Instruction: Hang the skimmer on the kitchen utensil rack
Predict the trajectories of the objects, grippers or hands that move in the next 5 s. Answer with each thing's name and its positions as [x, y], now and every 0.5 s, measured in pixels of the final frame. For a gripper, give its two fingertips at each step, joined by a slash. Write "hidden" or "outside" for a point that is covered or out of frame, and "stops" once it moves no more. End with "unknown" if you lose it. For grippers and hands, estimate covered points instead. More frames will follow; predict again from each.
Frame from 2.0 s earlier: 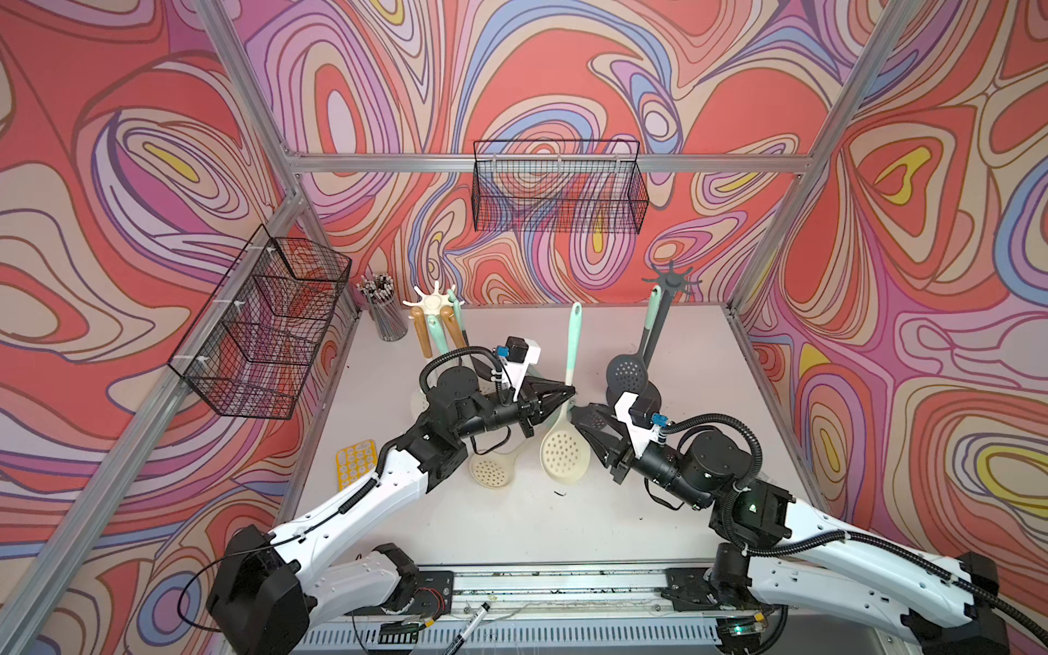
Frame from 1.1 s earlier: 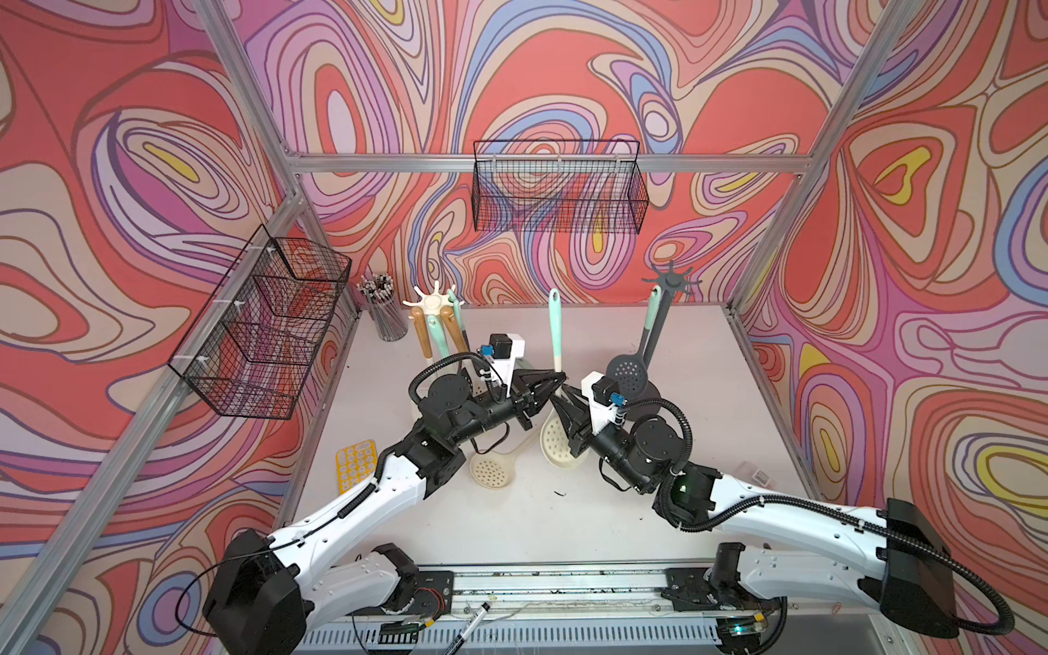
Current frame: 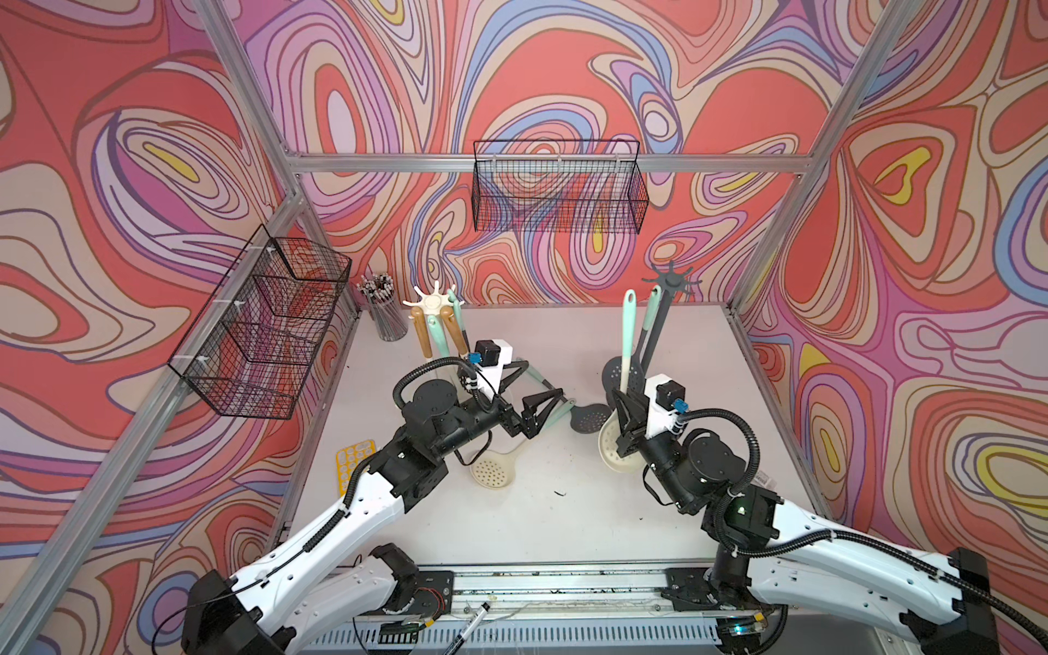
cream skimmer with mint handle: [624, 390] [658, 398] [666, 400] [660, 398] [657, 394] [658, 388] [653, 385] [652, 382] [648, 363] stops
robot's left gripper: [529, 364]/[561, 392] [520, 378]/[555, 405] stops
robot's right gripper: [614, 389]/[618, 388] [654, 398]/[658, 397] [664, 398]/[668, 398] [659, 393]/[662, 393] [655, 390]/[659, 390] [656, 386]/[659, 386] [653, 384]/[657, 384] [650, 380]/[654, 380] [647, 369]/[656, 369] [633, 366]/[651, 366] [593, 408]/[612, 407]

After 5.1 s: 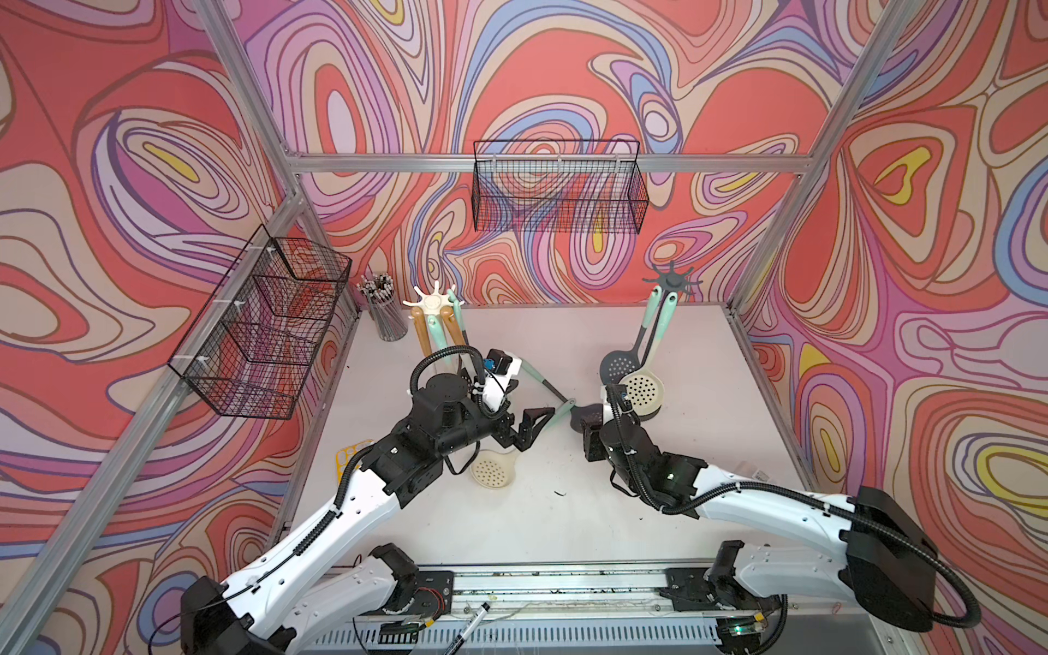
cream skimmer with mint handle: [518, 449] [518, 449] [518, 449] [518, 449] [517, 448] [517, 448] [527, 453] [536, 458] [557, 437] [562, 423] [563, 428]
robot's left gripper: [518, 383]/[553, 411] [511, 381]/[547, 407] [497, 377]/[537, 402] [470, 366]/[512, 382] [479, 367]/[518, 389] [485, 368]/[523, 393] [485, 368]/[522, 393] [490, 372]/[525, 404] [516, 412]/[533, 454] [549, 408]/[560, 432] [568, 404]/[573, 421]
robot's right gripper: [582, 418]/[601, 416] [574, 420]/[591, 424] [549, 414]/[563, 423] [550, 416]/[561, 426] [547, 415]/[558, 425] [542, 412]/[551, 422] [545, 417]/[547, 420] [556, 410]/[560, 412] [564, 389]/[567, 389] [569, 381]/[572, 380] [567, 390]/[569, 388]

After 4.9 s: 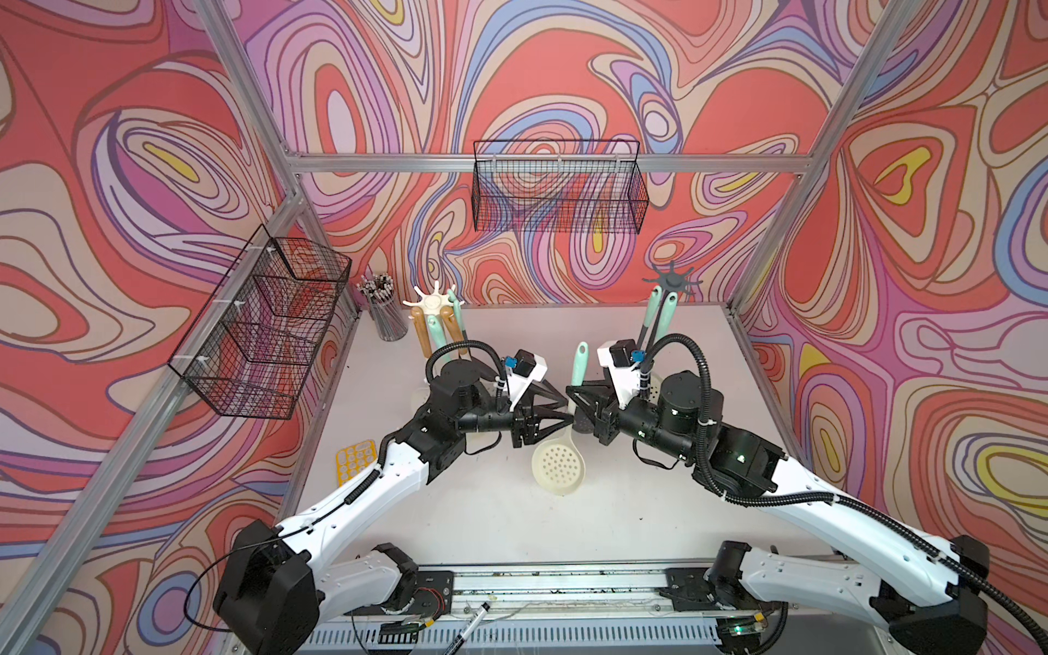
cream skimmer with mint handle: [563, 427] [563, 428] [567, 421] [564, 389] [570, 383] [570, 383] [606, 385] [647, 393] [671, 382] [690, 373] [685, 377]
robot's left gripper: [566, 403]/[572, 420] [577, 414]/[577, 418] [574, 402]/[574, 405] [562, 365]/[564, 366] [569, 362]/[571, 363] [568, 364]/[571, 365] [542, 354]/[573, 378] [523, 360]/[553, 384] [526, 367]/[552, 393] stops
robot's right gripper: [568, 389]/[570, 387] [561, 393]/[563, 391] [568, 387]/[584, 373] [575, 404]/[591, 392] [557, 392]/[573, 382] [558, 379]/[561, 377] [591, 381]/[594, 379] [632, 387]/[635, 385] [659, 375]/[662, 374] [683, 365]/[686, 364] [675, 371]/[678, 370]

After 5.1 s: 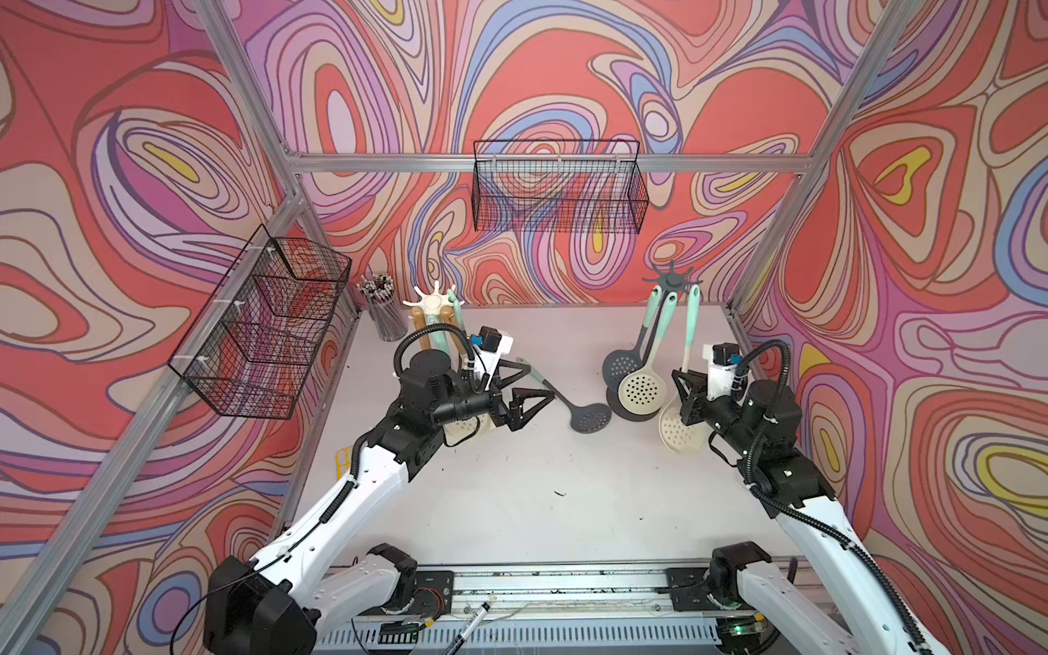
cream skimmer with mint handle: [683, 378] [683, 382] [675, 374] [670, 368] stops
robot's left gripper: [531, 370]/[553, 395] [532, 369]/[553, 394] [532, 370]/[553, 395] [529, 367]/[551, 392] [520, 369]/[547, 392] [513, 372]/[542, 395] [518, 377]/[545, 400] [528, 381]/[547, 415] [521, 381]/[543, 418] stops
robot's right gripper: [674, 372]/[678, 371] [673, 375]/[676, 374] [668, 373]/[672, 372] [658, 365]/[673, 363] [659, 368]/[685, 368] [654, 390]/[685, 389] [598, 423]/[626, 411] [561, 411]/[586, 398] [544, 393]/[564, 383] stops

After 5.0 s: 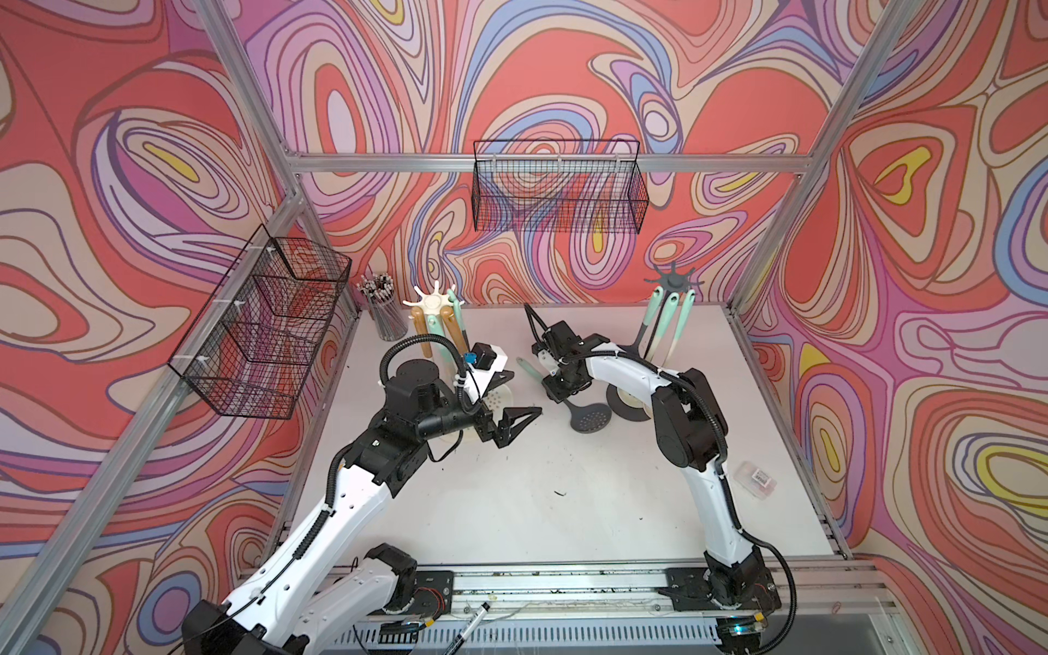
dark grey skimmer with mint handle: [568, 401] [568, 401] [568, 402] [572, 401] [578, 402] [591, 404] [590, 402] [587, 397] [585, 391] [581, 377] [578, 373]
robot's left gripper: [514, 376]/[540, 411] [510, 376]/[538, 409] [510, 376]/[538, 409] [509, 375]/[538, 408] [507, 372]/[537, 404] [520, 372]/[554, 397] [537, 361]/[564, 368] [560, 349]/[573, 352] [566, 347]/[570, 348] [558, 326]/[562, 326] [557, 329]/[561, 329]
robot's right gripper: [550, 397]/[563, 388] [552, 394]/[556, 391] [552, 391]/[554, 389] [558, 389]/[561, 388] [559, 389]/[561, 387] [573, 390]/[575, 388] [572, 386]/[574, 384] [571, 386]/[573, 384] [570, 386]/[574, 381] [562, 384]/[573, 374] [559, 375]/[572, 367]

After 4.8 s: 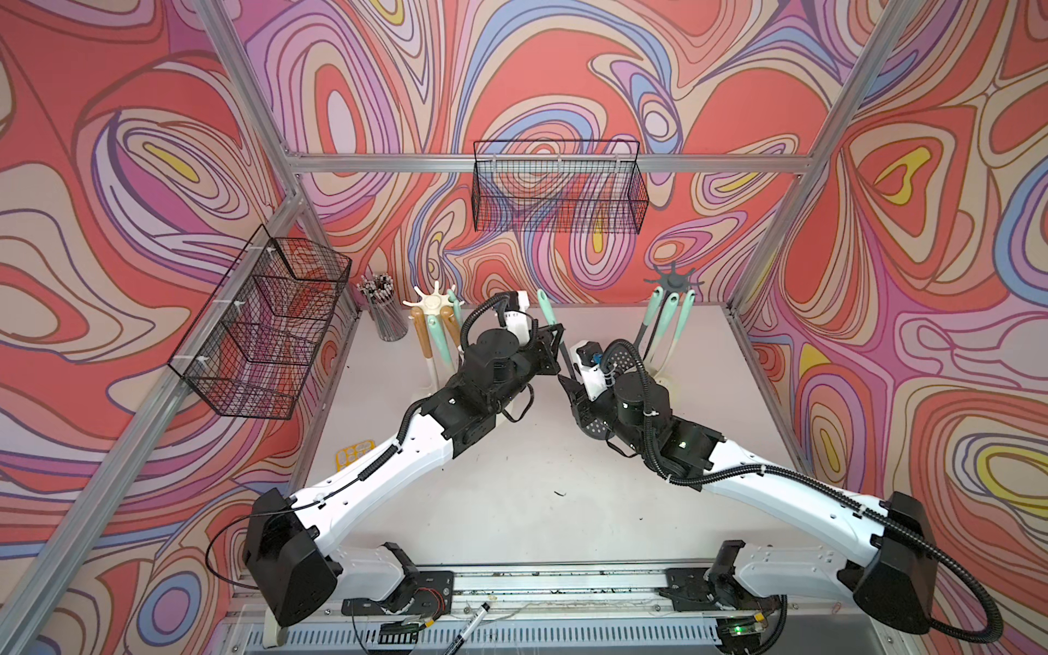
dark grey skimmer with mint handle: [578, 373] [578, 373] [583, 372] [616, 376] [659, 378] [698, 367] [721, 353] [718, 345] [706, 334] stops
robot's left gripper: [557, 327]/[561, 327] [557, 328]/[561, 328] [553, 326]/[565, 325] [529, 317]/[568, 326] [522, 344]/[558, 360] [524, 355]/[558, 374] [522, 354]/[556, 376] [526, 357]/[557, 383] [534, 361]/[562, 391] stops
robot's right gripper: [559, 376]/[573, 368] [566, 364]/[575, 360] [568, 359]/[570, 359] [600, 364]/[602, 363] [654, 365]/[655, 365] [689, 357]/[691, 357] [713, 346]/[714, 346] [709, 340]/[710, 340] [693, 334]/[694, 334] [695, 323]/[697, 323] [695, 325]/[697, 324]

